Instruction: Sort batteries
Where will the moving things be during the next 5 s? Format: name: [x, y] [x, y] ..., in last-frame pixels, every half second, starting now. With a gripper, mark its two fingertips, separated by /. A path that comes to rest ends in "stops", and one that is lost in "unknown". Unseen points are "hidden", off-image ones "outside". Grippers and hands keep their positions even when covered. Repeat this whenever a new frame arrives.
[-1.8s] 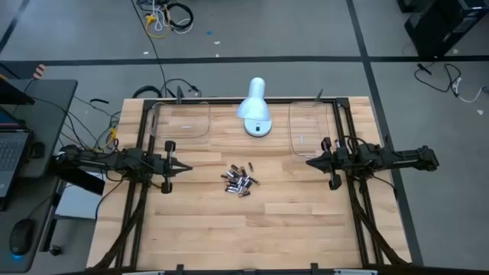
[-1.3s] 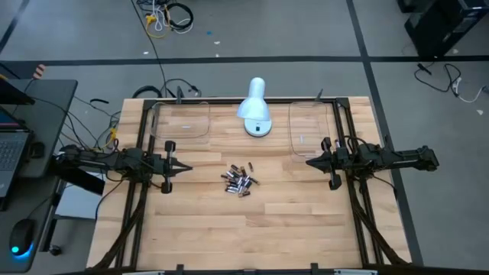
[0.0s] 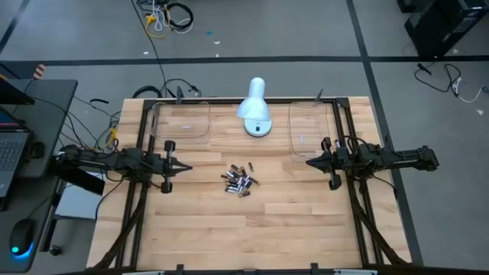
robot's left gripper: [192, 168]/[192, 168] [187, 166]/[187, 166] [186, 165]/[186, 165] [186, 162]/[186, 162] [194, 165]/[194, 165] [195, 167]/[195, 167] [195, 166]/[195, 167] [195, 165]/[195, 165] [195, 159]/[195, 159] stops
robot's right gripper: [306, 163]/[306, 163] [306, 163]/[306, 163] [314, 155]/[314, 155] [318, 151]/[318, 151] [318, 143]/[318, 143] [296, 138]/[296, 138] [274, 160]/[274, 160] [260, 195]/[260, 194] [259, 191]/[259, 191] [259, 188]/[259, 186] [256, 185]/[258, 180]

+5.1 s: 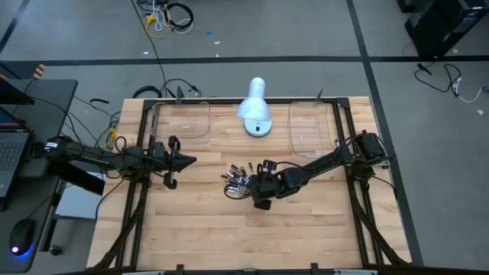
robot's right gripper: [255, 186]/[256, 180] [257, 186]/[259, 180] [257, 187]/[259, 181] [260, 184]/[260, 183] [260, 184]/[260, 183] [265, 178]/[265, 178] [283, 155]/[284, 154] [308, 128]/[309, 127] stops

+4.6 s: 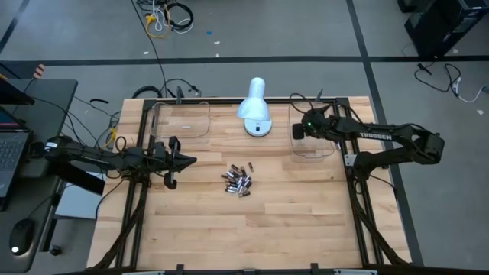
robot's right gripper: [305, 128]/[306, 128] [305, 130]/[307, 130] [301, 127]/[303, 126] [277, 133]/[279, 131] [267, 163]/[267, 160] [252, 178]/[252, 175] [238, 194]/[238, 190] [244, 196]/[244, 192] [246, 199]/[246, 193] [247, 200]/[247, 194] [248, 200]/[248, 197]

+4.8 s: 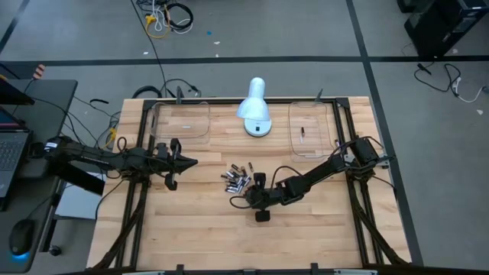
robot's right gripper: [247, 200]/[247, 195] [248, 199]/[248, 197] [247, 199]/[247, 197] [248, 197]/[248, 195] [248, 195]/[248, 193] [261, 178]/[262, 176] [295, 143]/[296, 142] [314, 128]/[316, 127] [311, 131]/[313, 130] stops

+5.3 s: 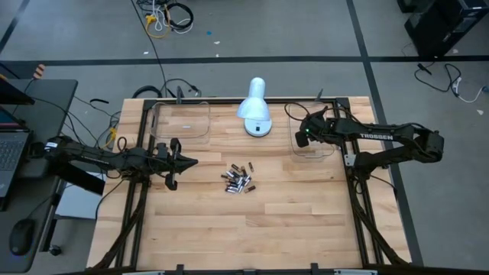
robot's right gripper: [310, 131]/[312, 131] [309, 131]/[312, 130] [306, 129]/[309, 128] [299, 125]/[302, 123] [282, 135]/[284, 132] [272, 154]/[273, 150] [262, 165]/[262, 161] [245, 175]/[246, 170] [238, 173]/[239, 169] [232, 164]/[234, 161] [233, 170]/[235, 165]

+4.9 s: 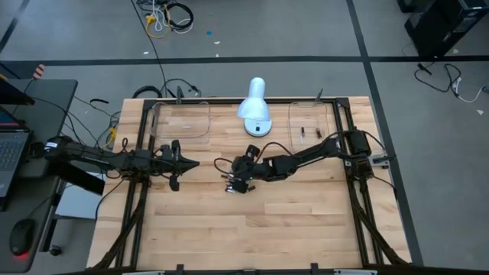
robot's right gripper: [232, 168]/[234, 163] [234, 171]/[237, 165] [236, 171]/[239, 165] [237, 172]/[240, 166] [238, 171]/[239, 168] [238, 171]/[238, 169] [236, 168]/[237, 166] [235, 168]/[236, 166] [238, 169]/[239, 167] [252, 163]/[253, 161] [275, 162]/[276, 160]

